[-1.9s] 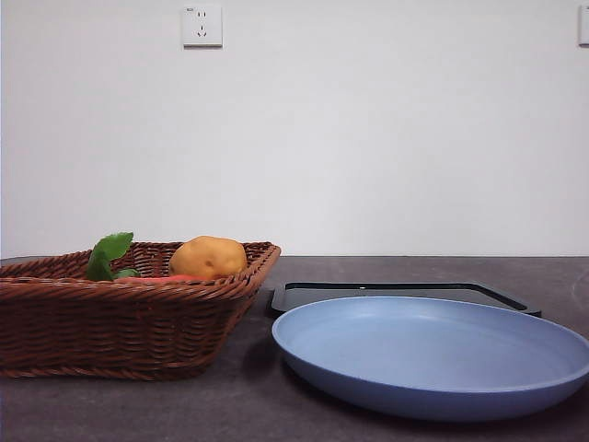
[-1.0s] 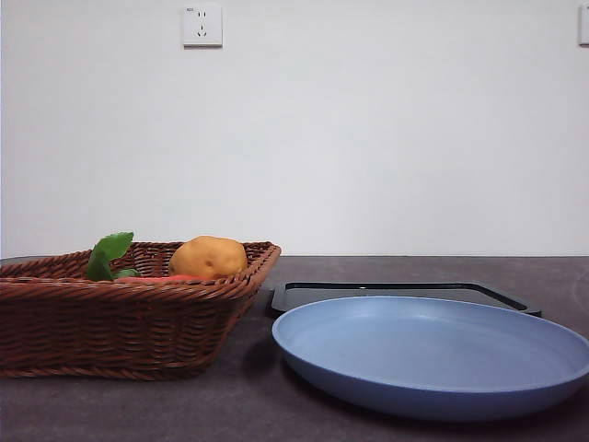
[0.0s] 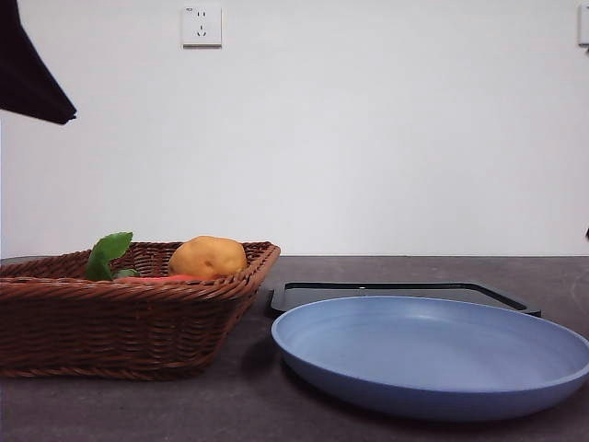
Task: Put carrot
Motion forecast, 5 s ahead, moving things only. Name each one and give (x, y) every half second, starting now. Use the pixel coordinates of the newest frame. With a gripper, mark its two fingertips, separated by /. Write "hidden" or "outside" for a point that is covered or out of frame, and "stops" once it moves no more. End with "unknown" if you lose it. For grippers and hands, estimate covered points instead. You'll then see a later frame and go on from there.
blue plate: (433, 356) (459, 360) (469, 361) (472, 355) (483, 330) (489, 320) (490, 320) (460, 298) (445, 282) (449, 284) (440, 258)
toy carrot with green leaves: (147, 284) (147, 284) (147, 284) (147, 284) (147, 284) (147, 284) (128, 274) (187, 120) (316, 147) (368, 235) (375, 235)
left gripper: (75, 114)/(65, 122) (87, 104)/(59, 132) (92, 99)/(59, 135) (105, 111)/(70, 141) (155, 167)/(116, 181) (179, 256)/(138, 256) (164, 294)/(134, 287) (234, 119)/(200, 125) (383, 140)/(338, 154) (433, 199)/(384, 215) outside
right gripper: outside (521, 338)/(555, 354) (533, 304)/(559, 318) (582, 359)/(587, 371) outside outside outside (568, 271)/(580, 284) (566, 270)/(578, 282) (567, 273)/(579, 285) (543, 245)/(554, 255)

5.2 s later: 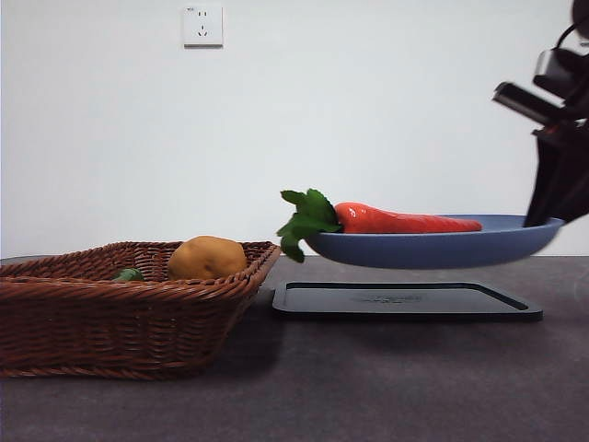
blue plate: (433, 241) (398, 288) stops
toy carrot with green leaves: (378, 224) (364, 275) stops
left gripper: outside outside outside (240, 5)/(233, 6) (121, 14)/(115, 16) outside (7, 82)/(4, 90) outside outside outside outside
right gripper: (527, 227)/(537, 236) (471, 281)/(482, 284) (462, 264)/(496, 279) (475, 148)/(484, 153) (504, 32)/(511, 37) (544, 117)/(548, 124) (542, 130)/(548, 138) (542, 130)/(548, 138) (542, 130)/(548, 138) (542, 130)/(548, 138) outside

